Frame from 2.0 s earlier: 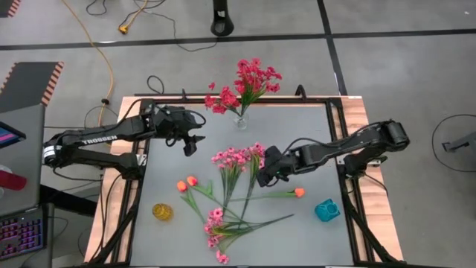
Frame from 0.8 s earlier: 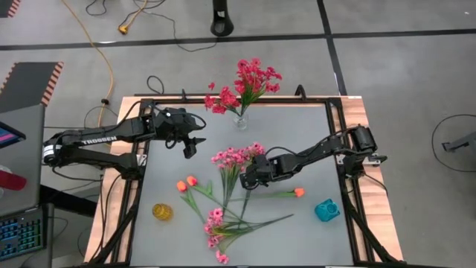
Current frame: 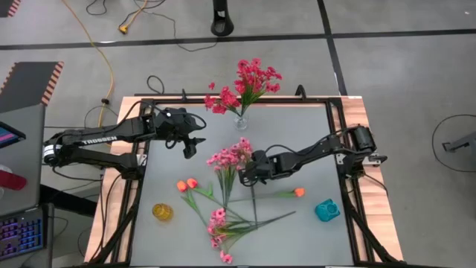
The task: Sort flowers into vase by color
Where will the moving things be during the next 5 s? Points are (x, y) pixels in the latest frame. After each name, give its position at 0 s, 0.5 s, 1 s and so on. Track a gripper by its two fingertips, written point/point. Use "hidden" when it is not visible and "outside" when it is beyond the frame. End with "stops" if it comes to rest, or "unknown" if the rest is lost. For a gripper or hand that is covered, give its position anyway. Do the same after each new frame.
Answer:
pink flower bunch: (247, 168) (254, 144) (269, 134) (288, 135) (309, 150) (329, 173) (335, 190) (330, 204) (329, 205) (328, 200) (328, 199)
compact pink flower bunch: (225, 173) (232, 166) (235, 163) stops
leafy pink flower bunch: (234, 231) (244, 216) (249, 211) stops
orange tulip: (276, 195) (284, 193) (290, 195) (295, 199) stops
orange tulip: (210, 197) (216, 191) stops
robot's right gripper: (248, 175)/(249, 174) (256, 155)/(257, 155) (269, 136)/(270, 135) (291, 141)/(292, 140) (311, 163)/(312, 162) (329, 180)/(329, 178) (336, 191)/(336, 189) (330, 204)/(330, 202) (329, 204)/(329, 202) (330, 199)/(330, 197) (330, 200)/(330, 198)

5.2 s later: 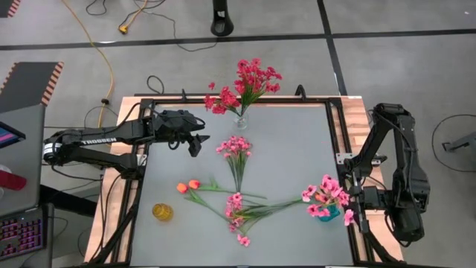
pink flower bunch: (327, 199) (325, 199) (324, 195) (323, 192) stops
robot's left gripper: (205, 128)/(209, 136) (205, 128)/(209, 136) (205, 128)/(210, 136) (205, 128)/(210, 136) (205, 128)/(209, 136) (207, 134)/(211, 143) (218, 139)/(222, 148) (223, 142)/(226, 151) (223, 142)/(226, 151) (225, 143)/(227, 152) (230, 149)/(232, 158)
robot's right gripper: (330, 200)/(330, 198) (330, 203)/(330, 195) (339, 209)/(335, 199) (344, 196)/(341, 189) (339, 157)/(337, 151) (338, 133)/(337, 128) (335, 146)/(335, 140) (318, 142)/(320, 137) (319, 127)/(321, 122) (295, 129)/(298, 124) (290, 124)/(292, 119)

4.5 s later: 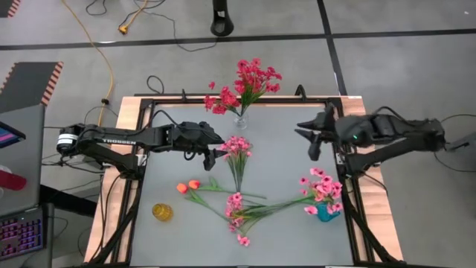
leafy pink flower bunch: (251, 214) (251, 214) (251, 214) (251, 214) (251, 214) (251, 214) (250, 214) (249, 214) (249, 211) (247, 204) (243, 193)
orange tulip: (297, 200) (297, 200) (297, 200) (297, 200) (297, 200) (297, 200) (296, 200) (294, 199) (294, 198) (293, 191) (286, 169)
robot's left gripper: (225, 143)/(227, 152) (230, 149)/(232, 158) (257, 167)/(259, 178) (263, 178)/(262, 189) (268, 182)/(269, 192) (278, 194)/(278, 205) (276, 197)/(277, 207) (275, 199)/(276, 205) (275, 202)/(275, 203) (276, 199)/(276, 199) (267, 174)/(267, 174)
robot's right gripper: (295, 129)/(298, 124) (290, 124)/(292, 119) (291, 114)/(294, 110) (302, 121)/(305, 117) stops

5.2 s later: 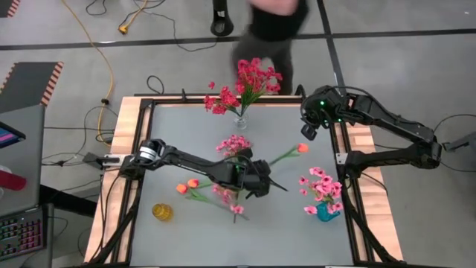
leafy pink flower bunch: (241, 188) (237, 187) (235, 191) (236, 195) stops
orange tulip: (282, 158) (277, 156) (276, 174) (277, 180) (277, 181) (277, 181) (277, 181) (277, 181) (278, 177) (279, 163) (253, 151)
robot's left gripper: (263, 166)/(263, 166) (259, 164)/(259, 164) (261, 178)/(261, 178) (260, 177)/(261, 182) (259, 179)/(260, 185) (267, 179)/(269, 185) (270, 176)/(271, 182) (270, 178)/(272, 183) (272, 179)/(273, 179) (273, 165)/(273, 165) (244, 156)/(244, 156)
robot's right gripper: (301, 119)/(304, 115) (303, 129)/(304, 124) stops

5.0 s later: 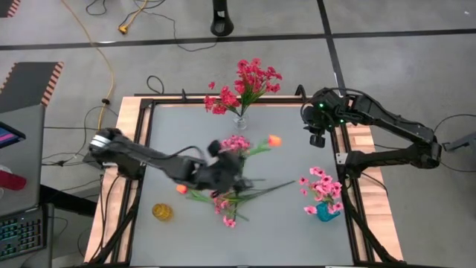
orange tulip: (253, 151) (210, 155) (194, 168) (188, 179) (188, 184) (189, 188) stops
robot's left gripper: (244, 156)/(244, 156) (206, 163)/(206, 163) (190, 176)/(190, 176) (184, 188)/(184, 188) (184, 194)/(184, 194) stops
robot's right gripper: (304, 129)/(305, 124) (303, 128)/(304, 123) (301, 127)/(302, 122) (298, 126)/(300, 121) (283, 121)/(284, 116) (267, 130)/(267, 124) (234, 155)/(234, 149) (214, 175)/(212, 169) (203, 183)/(200, 177) (201, 190)/(197, 184) (198, 190)/(195, 184)

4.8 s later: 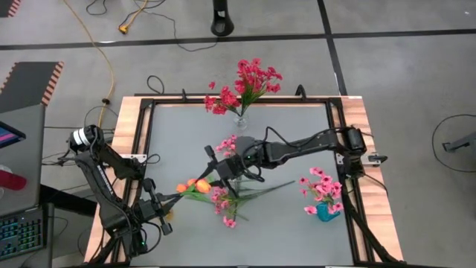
orange tulip: (189, 192) (189, 191) (190, 191) (190, 192) (190, 193) (191, 193) (192, 193) (192, 194) (187, 196) (176, 197) (167, 199)
robot's left gripper: (183, 195)/(183, 195) (186, 192)/(186, 192) (188, 191)/(188, 191) (188, 192)/(188, 192) (187, 189)/(189, 195) (190, 189)/(193, 196) (199, 186)/(202, 193) (199, 185)/(201, 189) (197, 189)/(197, 189) (184, 194)/(184, 194) (172, 195)/(172, 195)
robot's right gripper: (198, 190)/(195, 184) (198, 190)/(195, 184) (197, 189)/(195, 185) (197, 188)/(196, 187) (197, 188)/(196, 187) (197, 188)/(196, 187) (197, 189)/(196, 188) (197, 189)/(196, 188) (197, 189)/(196, 187) (198, 184)/(194, 175) (198, 180)/(193, 170)

